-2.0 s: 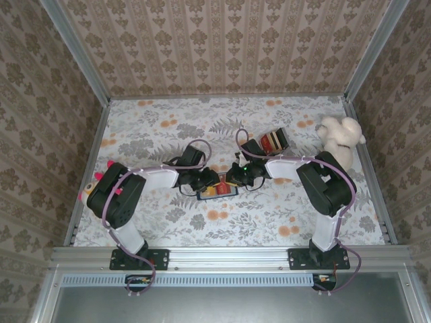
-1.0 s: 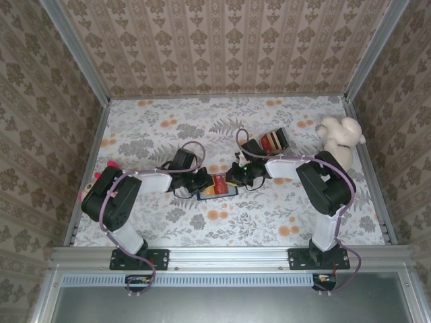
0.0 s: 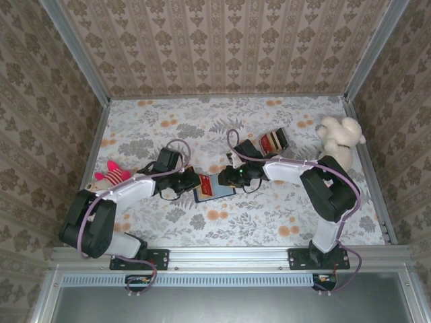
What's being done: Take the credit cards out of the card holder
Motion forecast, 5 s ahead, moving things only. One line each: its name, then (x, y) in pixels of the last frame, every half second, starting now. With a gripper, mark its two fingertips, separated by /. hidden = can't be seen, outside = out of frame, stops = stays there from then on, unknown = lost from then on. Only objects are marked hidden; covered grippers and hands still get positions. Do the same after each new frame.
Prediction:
red credit card: (205, 185) (206, 179) (212, 165) (215, 159) (229, 152) (269, 130) (267, 142) stops
robot's left gripper: (200, 183)/(200, 183) (201, 177)/(201, 177) (205, 165)/(205, 165) (204, 160)/(205, 159) (178, 168)/(192, 159) (163, 172)/(184, 164) (163, 172)/(185, 164) (164, 172)/(186, 164) (168, 175)/(187, 168) (185, 187)/(195, 182) (193, 185)/(198, 183)
robot's right gripper: (219, 183)/(225, 184) (215, 172)/(226, 177) (215, 159)/(218, 164) (216, 158)/(216, 158) (233, 147)/(233, 147) (270, 129)/(270, 129) (268, 138)/(268, 138) (266, 140)/(270, 140) (262, 140)/(273, 140) (223, 173)/(233, 174) (211, 181)/(216, 182)

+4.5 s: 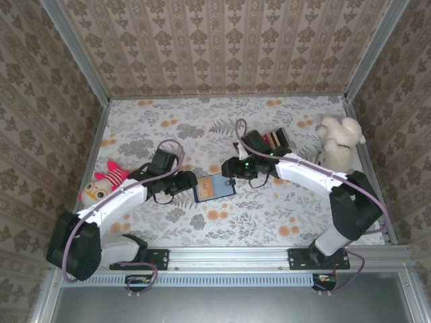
orange credit card: (205, 188) (205, 188) (205, 187) (205, 187) (206, 187) (206, 187) (208, 188) (208, 188) (209, 188) (210, 188) (215, 186)
robot's left gripper: (184, 187)/(194, 182) (193, 185)/(198, 183) (197, 184)/(199, 182) (197, 187)/(198, 187) (198, 187)/(199, 187) (197, 188)/(199, 186) (197, 189)/(200, 187) (196, 190)/(199, 189) (200, 187)/(202, 186) stops
robot's right gripper: (224, 173)/(234, 174) (211, 181)/(216, 182) (211, 183)/(214, 184) (211, 186)/(213, 187) (210, 187)/(213, 188) (212, 187)/(212, 187) (215, 188)/(215, 188) (214, 188)/(217, 188) (213, 188)/(217, 189) (213, 190)/(215, 190) (220, 187)/(221, 187)

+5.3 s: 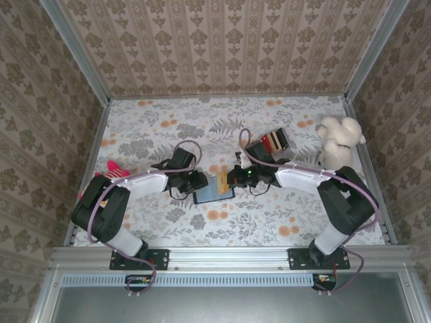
orange credit card: (223, 182) (225, 162) (223, 156) (221, 153) (223, 145) (256, 133) (276, 134) (278, 135) (276, 138) (275, 141) (275, 141)
robot's left gripper: (199, 187)/(205, 184) (202, 166)/(216, 158) (216, 155)/(222, 151) (221, 151)/(221, 150) (210, 156)/(217, 150) (180, 167)/(199, 158) (176, 173)/(196, 165) (177, 174)/(197, 166) (178, 175)/(197, 167) (179, 175)/(198, 167) (181, 179)/(198, 172)
robot's right gripper: (227, 182)/(227, 182) (230, 163)/(230, 163) (229, 157)/(229, 157) (228, 155)/(228, 156) (227, 149)/(227, 149) (259, 136)/(259, 136) (278, 134)/(278, 134) (280, 135)/(280, 135) (277, 138)/(278, 138) (276, 141)/(280, 140) (269, 135)/(278, 135)

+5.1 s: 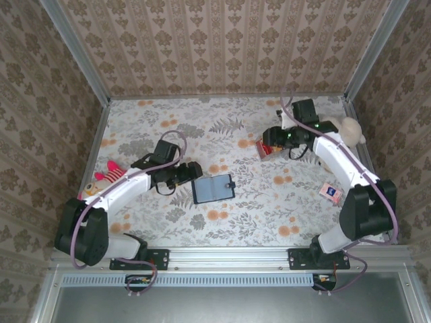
robot's left gripper: (184, 181)/(199, 174) (195, 187)/(203, 183) (195, 189)/(202, 186) (197, 190)/(201, 188) (200, 186)/(201, 186) (209, 183)/(209, 183) (213, 185)/(214, 184) (192, 170)/(205, 164) (146, 160)/(170, 154) (117, 172)/(143, 166) (121, 169)/(145, 166)
robot's right gripper: (264, 140)/(273, 141) (227, 171)/(236, 172) (220, 176)/(228, 177) (221, 180)/(228, 181) (222, 181)/(227, 182) (222, 181)/(226, 182) (222, 181)/(226, 182) (227, 162)/(239, 164) (275, 140)/(300, 145) (309, 154)/(334, 162) (303, 150)/(328, 155)

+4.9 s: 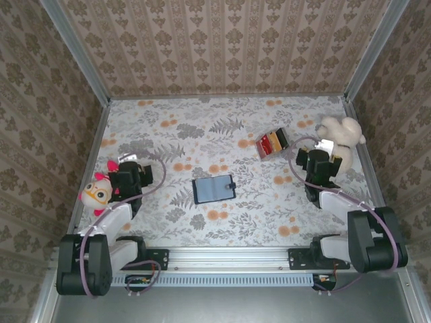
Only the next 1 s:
robot's left gripper: (117, 172)/(142, 168) (126, 157)/(150, 156) (130, 155)/(153, 154)
robot's right gripper: (307, 150)/(332, 157) (294, 146)/(318, 147) (289, 150)/(313, 150)

